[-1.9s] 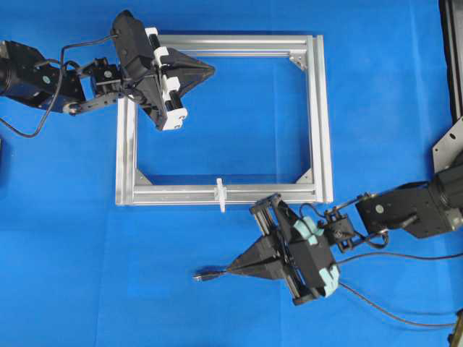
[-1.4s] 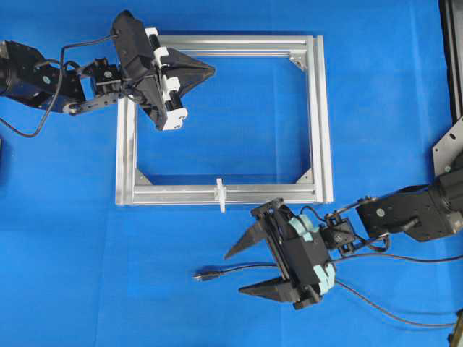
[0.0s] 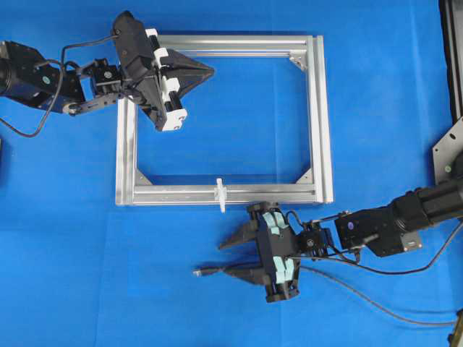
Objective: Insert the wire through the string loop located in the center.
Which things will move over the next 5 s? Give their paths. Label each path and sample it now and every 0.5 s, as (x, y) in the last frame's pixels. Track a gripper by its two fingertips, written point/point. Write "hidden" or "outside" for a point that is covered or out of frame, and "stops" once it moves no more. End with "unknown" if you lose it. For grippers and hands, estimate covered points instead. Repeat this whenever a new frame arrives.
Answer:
black wire with USB plug: (330, 277) (332, 271) (333, 270) (334, 270) (335, 269) (335, 269) (335, 269) (335, 269) (341, 265) (354, 255) (358, 244)
robot's right gripper: (226, 277)/(223, 258) (229, 267)/(229, 265) (229, 269)/(229, 267) (232, 273)/(231, 271) (233, 274)/(232, 271) (233, 274)/(232, 271) (233, 274)/(232, 271) (233, 274)/(232, 271) (233, 274)/(232, 271) (269, 259)/(268, 256) (274, 254)/(274, 252)

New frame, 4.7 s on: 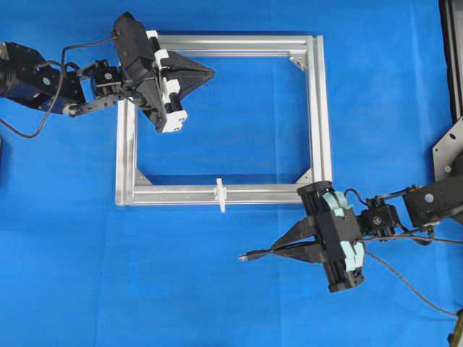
black wire with USB plug: (361, 251) (357, 238) (360, 214) (360, 214) (360, 213) (360, 214) (360, 214) (360, 214) (357, 215) (351, 218) (344, 219)
robot's right gripper: (275, 256)/(274, 253) (270, 239)/(269, 237) (267, 198)/(267, 195) (268, 196)/(268, 193) (268, 196)/(268, 194) (268, 196)/(268, 194) (267, 197)/(267, 195) (267, 197)/(267, 195) (267, 197)/(267, 195) (255, 200)/(255, 197) (227, 204)/(227, 202)

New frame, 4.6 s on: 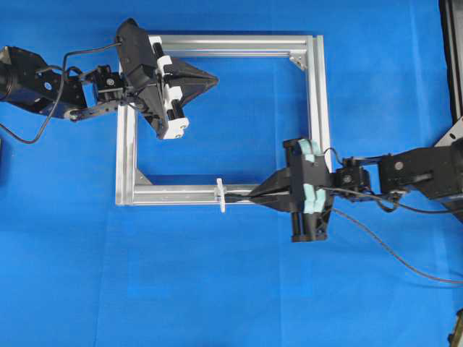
black wire with USB plug: (350, 218) (342, 219) (333, 220) (327, 220) stops
robot's left gripper: (214, 83)/(215, 86) (214, 84)/(215, 87) (216, 93)/(217, 96) (208, 162)/(208, 166) (201, 182)/(201, 186) (201, 172)/(195, 223) (202, 174)/(196, 224) (205, 177)/(200, 226) (206, 178)/(201, 226) (206, 177)/(201, 225) (202, 197)/(201, 206)
robot's right gripper: (250, 201)/(250, 199) (223, 204)/(223, 202) stops

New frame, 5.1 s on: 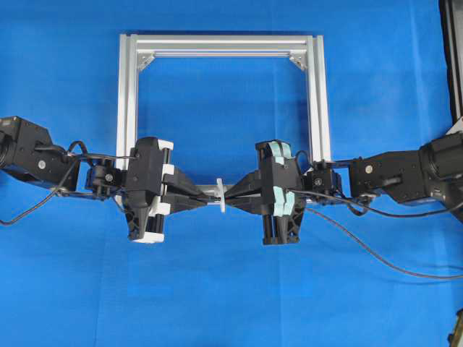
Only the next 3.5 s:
black wire with USB plug: (327, 219) (327, 218) (327, 217) (306, 223) (285, 230) (271, 233) (275, 235) (282, 239)
robot's left gripper: (202, 198)/(201, 204) (202, 198)/(201, 205) (203, 196)/(202, 203) (186, 192)/(185, 199) (126, 185)/(126, 191) (93, 180)/(92, 187) (94, 172)/(90, 195) (97, 161)/(90, 205)
robot's right gripper: (223, 203)/(223, 201) (223, 204)/(223, 201) (225, 229)/(224, 183) (228, 231)/(227, 183) (232, 234)/(230, 185) stops

